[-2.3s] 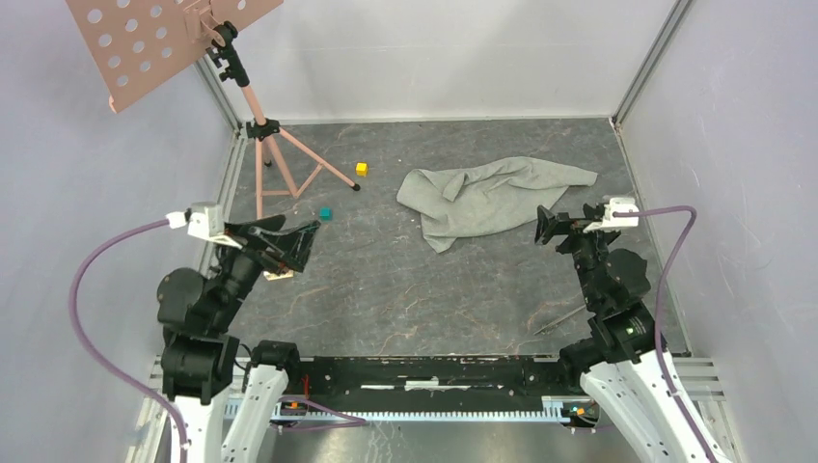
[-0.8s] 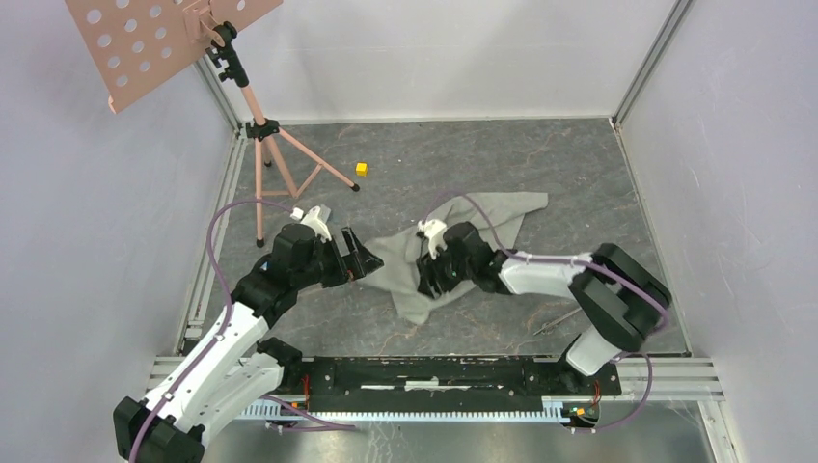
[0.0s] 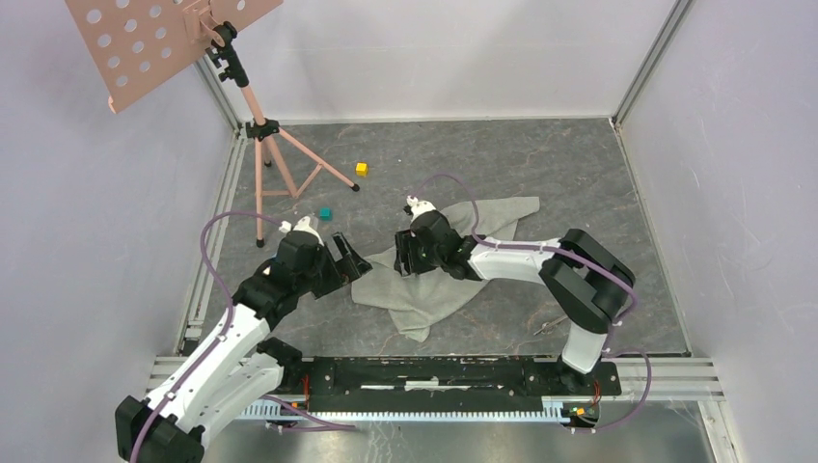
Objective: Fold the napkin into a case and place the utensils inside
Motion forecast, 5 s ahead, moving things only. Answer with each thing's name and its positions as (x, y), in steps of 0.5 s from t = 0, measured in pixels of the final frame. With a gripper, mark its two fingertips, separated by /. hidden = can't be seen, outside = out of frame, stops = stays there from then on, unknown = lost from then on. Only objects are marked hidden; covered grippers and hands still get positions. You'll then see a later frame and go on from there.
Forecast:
grey cloth napkin: (441, 263) (447, 263) (467, 262) (480, 264) (480, 247) (479, 229) (452, 251) (437, 254) (437, 248) stops
robot's left gripper: (342, 280)/(369, 265) (347, 282)/(374, 267) (376, 279)/(401, 268) (402, 279)/(429, 272) (428, 274)/(428, 274) (384, 191)/(384, 191) (318, 162)/(318, 162) (380, 144)/(381, 144) (368, 166)/(403, 163) (403, 256)/(434, 254) (444, 273)/(473, 277)
robot's right gripper: (397, 265)/(414, 260) (444, 214)/(444, 214) (522, 210)/(522, 210) (558, 207)/(558, 207) (553, 207)/(553, 207) (584, 187)/(584, 187) (597, 189)/(597, 189) (540, 163)/(543, 163) (497, 185)/(526, 182) (517, 248)/(546, 249) (509, 282)/(526, 283)

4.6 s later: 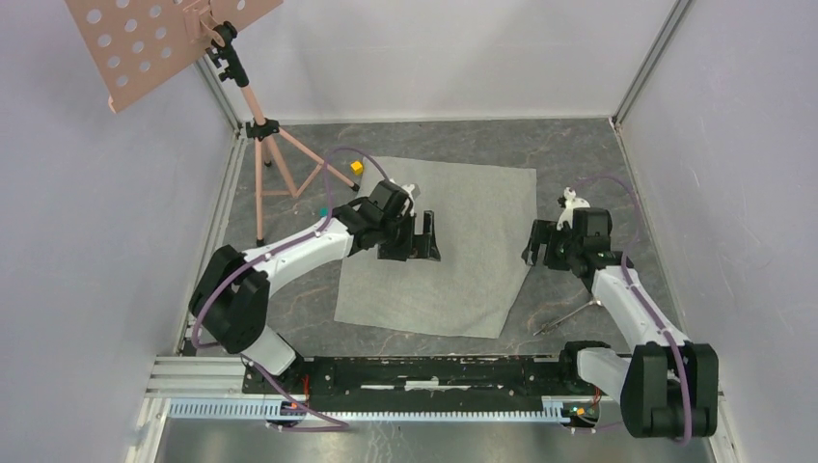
grey cloth napkin: (437, 247) (436, 246) (434, 244) (432, 241) (428, 237) (426, 236) (424, 236) (423, 237) (430, 243) (436, 250) (438, 253)
robot's left gripper: (409, 259)/(439, 258) (451, 278)/(480, 282) (458, 288)/(489, 294) (458, 280)/(474, 281) (430, 270)/(457, 269) (444, 272)/(450, 272) (424, 274)/(425, 274) (422, 276)/(424, 276) (411, 265)/(436, 263) (407, 265)/(433, 262) (403, 267)/(431, 264)
robot's right gripper: (523, 254)/(552, 257) (506, 283)/(517, 284) (480, 262)/(492, 267) (475, 246)/(487, 255) (452, 227)/(464, 237) (448, 219)/(461, 230) (458, 253)/(473, 255) (447, 270)/(459, 269) (477, 294)/(477, 294) (473, 309)/(491, 306) (489, 302)/(504, 298)

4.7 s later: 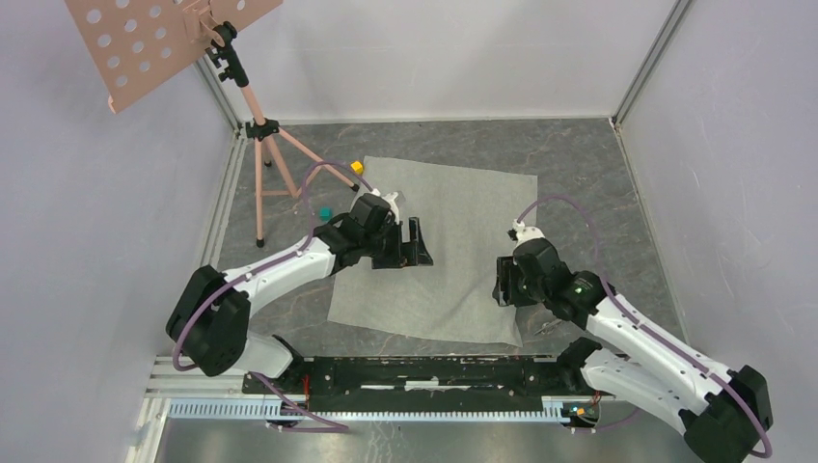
grey cloth napkin: (437, 252) (439, 253) (440, 254) (444, 250) (450, 241) (454, 234) stops
metal spoon: (574, 311) (574, 311) (574, 311) (573, 310) (571, 307) (570, 305) (570, 303) (578, 310) (586, 317) (597, 331) (597, 331)
robot's left gripper: (405, 265)/(431, 262) (402, 267)/(429, 265) (394, 266)/(424, 263) (399, 246)/(427, 237) (420, 186)/(445, 172) (412, 174)/(435, 160) (412, 163)/(432, 148) (451, 183)/(475, 171) (441, 205)/(464, 195) (432, 218)/(455, 209) (427, 227)/(451, 219)
robot's right gripper: (494, 294)/(511, 291) (460, 309)/(479, 301) (465, 257)/(486, 253) (505, 207)/(519, 207) (516, 184)/(529, 185) (523, 165)/(538, 167) (525, 199)/(545, 201) (525, 269)/(549, 277) (535, 285)/(560, 297) (552, 301)/(581, 312) (528, 293)/(554, 298)

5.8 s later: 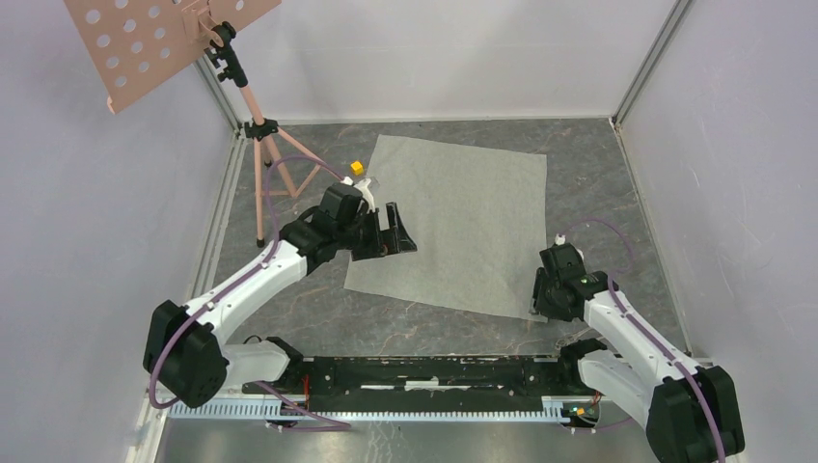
grey cloth napkin: (454, 228) (454, 228) (454, 229) (454, 229) (454, 229) (454, 228) (448, 230) (447, 243) (453, 236) (459, 222) (457, 234)
robot's left gripper: (386, 253)/(415, 247) (375, 251)/(404, 245) (348, 281)/(370, 270) (344, 300)/(359, 291) (345, 295)/(359, 286) (355, 280)/(355, 280) (324, 197)/(324, 197) (298, 103)/(298, 103) (378, 122)/(378, 122) (391, 138)/(391, 138) (365, 204)/(365, 204)
robot's right gripper: (534, 311)/(549, 315) (544, 311)/(544, 311) (547, 313)/(547, 313) (547, 313)/(547, 313) (546, 312)/(546, 312) (542, 308)/(542, 308) (565, 229)/(565, 229) (603, 164)/(603, 164) (567, 153)/(567, 153) (542, 154)/(542, 154) (535, 244)/(535, 244)

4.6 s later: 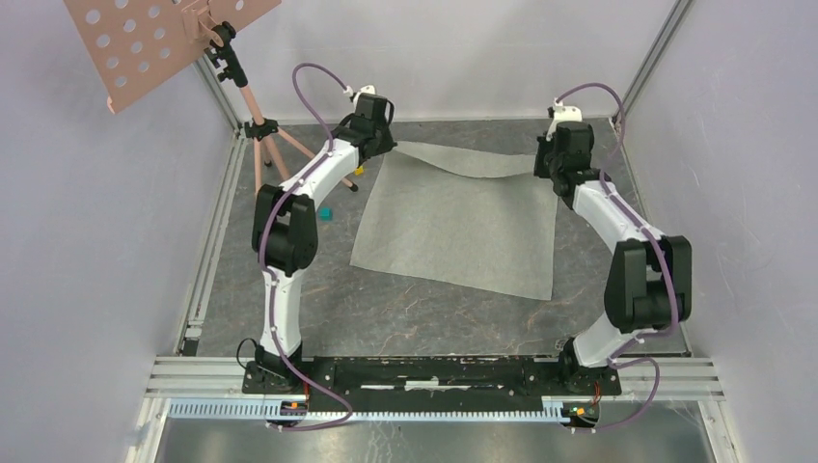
grey cloth napkin: (460, 220) (456, 236) (457, 240) stops
robot's left gripper: (388, 145)/(388, 145) (363, 216)/(363, 216) (355, 244)/(355, 244) (354, 248)/(354, 248) (351, 258)/(351, 258) (349, 263)/(349, 263) (350, 263)/(350, 263) (344, 228)/(370, 221) (378, 197)/(398, 189) (373, 193)/(392, 185) (374, 210)/(399, 199)
robot's right gripper: (542, 161)/(542, 161) (533, 256)/(533, 256) (539, 277)/(539, 277) (545, 285)/(545, 285) (544, 284)/(544, 284) (543, 285)/(543, 285) (544, 287)/(544, 287) (529, 234)/(557, 239) (517, 203)/(535, 208) (531, 210)/(550, 214) (516, 219)/(538, 221)

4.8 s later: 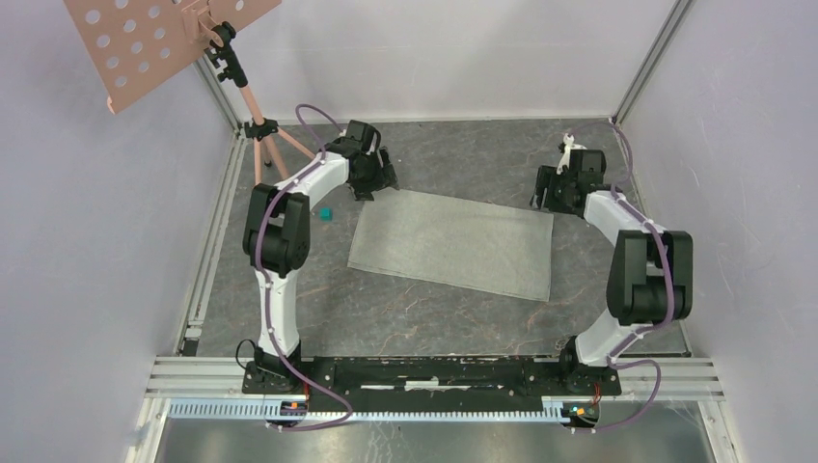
robot's left gripper: (375, 198)/(398, 188) (370, 251)/(395, 239) (360, 272)/(387, 260) (372, 242)/(398, 229) (372, 271)/(397, 257) (373, 260)/(400, 247) (375, 255)/(402, 242) (375, 259)/(402, 246) stops
robot's right gripper: (532, 203)/(555, 206) (509, 251)/(530, 252) (519, 262)/(542, 263) (528, 249)/(552, 249) (538, 270)/(558, 270) (536, 243)/(557, 243) (531, 254)/(550, 254) (528, 257)/(546, 256) (529, 250)/(549, 248) stops

